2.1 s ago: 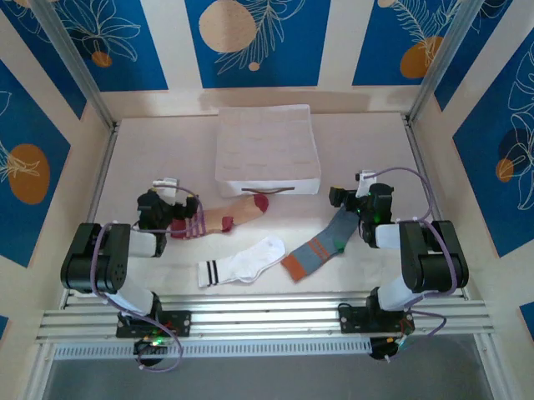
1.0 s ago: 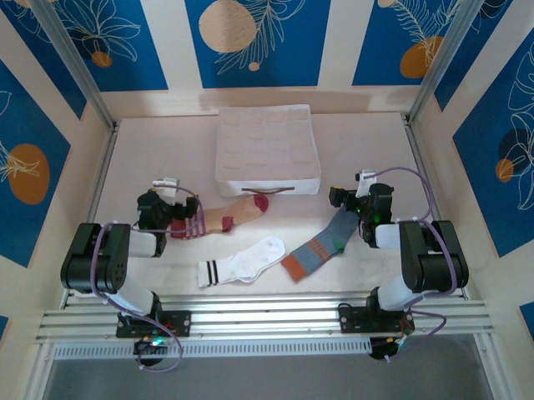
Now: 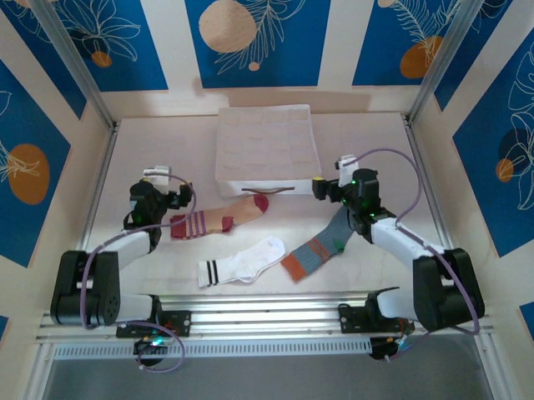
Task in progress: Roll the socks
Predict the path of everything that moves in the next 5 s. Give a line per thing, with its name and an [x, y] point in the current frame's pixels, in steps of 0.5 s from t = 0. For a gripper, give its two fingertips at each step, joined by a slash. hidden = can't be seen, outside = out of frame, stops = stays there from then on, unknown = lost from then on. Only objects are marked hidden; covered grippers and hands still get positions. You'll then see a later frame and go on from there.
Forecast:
gray and orange sock: [325, 242] [325, 242] [325, 242] [325, 242] [325, 242] [325, 243] [325, 243] [325, 243] [324, 244] [320, 242] [312, 233]
robot's left gripper: [157, 179]/[185, 182] [181, 183]/[199, 187] [207, 211]/[223, 218] [213, 211]/[227, 218] [233, 222]/[240, 231] [271, 239]/[272, 259] [296, 248]/[294, 269] [298, 257]/[295, 277] [296, 267]/[296, 267] [290, 266]/[290, 266] [290, 263]/[290, 263]
robot's right gripper: [318, 179]/[346, 172] [290, 239]/[308, 230] [293, 271]/[314, 261] [283, 280]/[299, 269] [295, 277]/[297, 276] [303, 274]/[305, 274] [303, 275]/[304, 275] [304, 274]/[305, 274] [309, 257]/[320, 260] [323, 238]/[328, 241] [302, 210]/[312, 214]

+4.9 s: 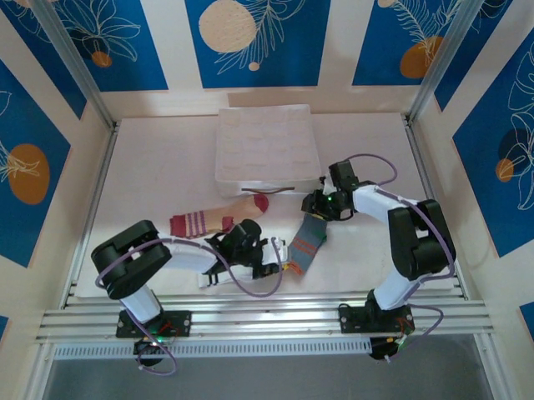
robot's left gripper: [287, 266]/[287, 266] [296, 262]/[296, 262] [298, 261]/[298, 262] [299, 259]/[299, 260] [297, 256]/[298, 262] [301, 247]/[302, 254] [290, 253]/[289, 270] [293, 257]/[290, 276] [295, 260]/[291, 281] [297, 272]/[297, 273] [302, 259]/[302, 259]
robot's right gripper: [304, 209]/[313, 213] [306, 240]/[316, 243] [310, 257]/[319, 261] [309, 260]/[317, 263] [317, 258]/[321, 259] [317, 257]/[323, 259] [311, 255]/[321, 257] [311, 250]/[322, 254] [310, 251]/[319, 254] [306, 249]/[316, 252] [307, 254]/[317, 257]

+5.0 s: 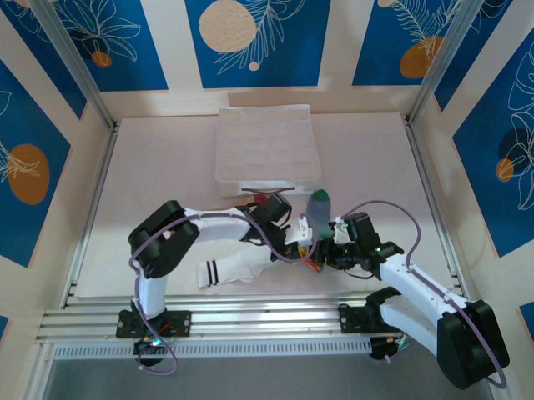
robot's left gripper: [302, 259]/[302, 259] [300, 258]/[300, 259] [299, 255]/[301, 259] [295, 247]/[294, 261] [304, 250]/[300, 265] [308, 251]/[304, 265] [306, 261]/[306, 261] [305, 268]/[305, 268] [305, 261]/[305, 261] [304, 258]/[303, 261] [296, 245]/[294, 259]
robot's right gripper: [307, 254]/[317, 257] [306, 254]/[317, 257] [316, 259]/[318, 260] [318, 256]/[319, 257] [319, 257]/[320, 257] [317, 256]/[318, 257] [314, 246]/[322, 252] [314, 254]/[320, 259] stops

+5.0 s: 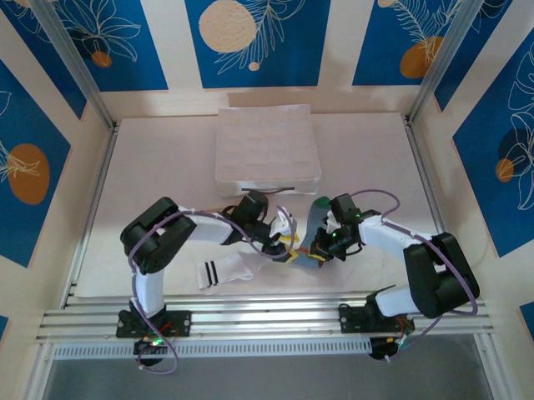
gray and orange sock: [315, 233] [315, 233] [316, 233] [302, 235] [297, 235] [296, 233] [295, 231] [295, 230] [295, 229] [299, 228] [300, 227]
robot's left gripper: [298, 241]/[297, 256] [302, 249]/[300, 264] [301, 259]/[301, 260] [295, 265]/[295, 265] [294, 265]/[294, 265] [293, 259]/[293, 259] [291, 255]/[293, 258] [289, 250]/[288, 263] [296, 251]/[294, 266] [300, 257]/[300, 257] [301, 254]/[301, 254]
robot's right gripper: [311, 255]/[312, 255] [313, 254]/[313, 254] [315, 235]/[324, 241] [300, 229]/[303, 231] [302, 234]/[314, 239] [300, 250]/[308, 254] [306, 254]/[307, 254] [306, 254]/[306, 254] [303, 253]/[304, 253] [309, 242]/[320, 249] [305, 248]/[314, 254]

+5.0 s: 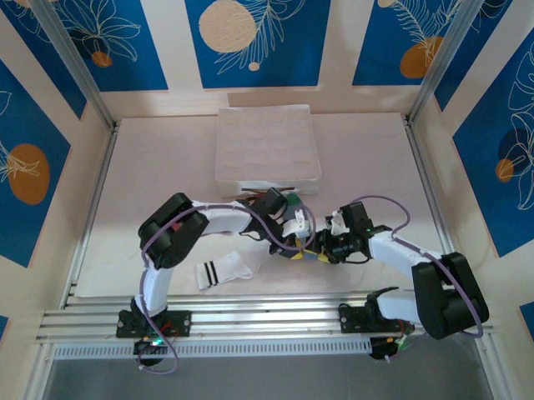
gray and orange sock: [300, 227] [298, 226] [296, 226] [295, 227] [299, 228] [298, 227] [291, 227] stops
robot's left gripper: [301, 254]/[301, 255] [297, 251]/[298, 256] [291, 248]/[291, 261] [299, 248]/[297, 261] [302, 253]/[302, 254] [300, 250]/[300, 250] [294, 247]/[295, 253] [299, 244]/[299, 259] [296, 250]/[296, 250] [296, 246]/[297, 248] [293, 244]/[295, 250]
robot's right gripper: [304, 248]/[314, 254] [307, 247]/[309, 248] [305, 247]/[307, 248] [305, 248]/[306, 248] [309, 241]/[321, 248] [304, 245]/[313, 250] [303, 245]/[305, 246] [303, 246]/[304, 246] [303, 245]/[305, 246] [306, 241]/[316, 247] [302, 239]/[305, 241]

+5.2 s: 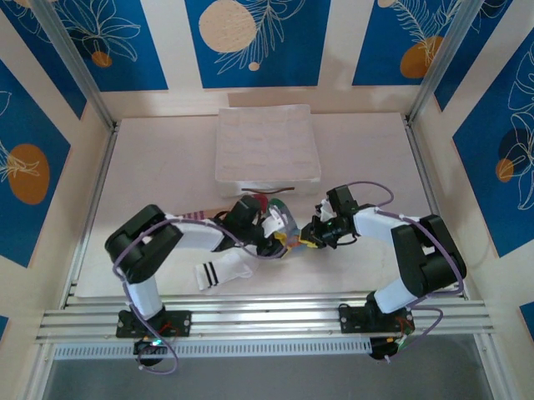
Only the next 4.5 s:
gray and orange sock: [286, 227] [284, 225] [287, 230] [293, 240] [292, 238] [292, 238] [292, 238] [295, 237] [298, 236] [301, 235]
robot's left gripper: [287, 240]/[290, 250] [292, 239]/[294, 254] [295, 246]/[295, 248] [295, 253]/[295, 255] [289, 247]/[289, 248] [288, 246]/[290, 248] [281, 228]/[284, 240] [288, 246]/[287, 260] [298, 251]/[298, 252] [297, 248]/[297, 249]
robot's right gripper: [301, 241]/[303, 242] [298, 241]/[301, 242] [301, 243]/[313, 248] [298, 239]/[311, 244] [292, 242]/[302, 246] [297, 242]/[299, 243] [299, 243]/[300, 244] [300, 244]/[301, 245] [302, 243]/[307, 245] [303, 236]/[315, 242]

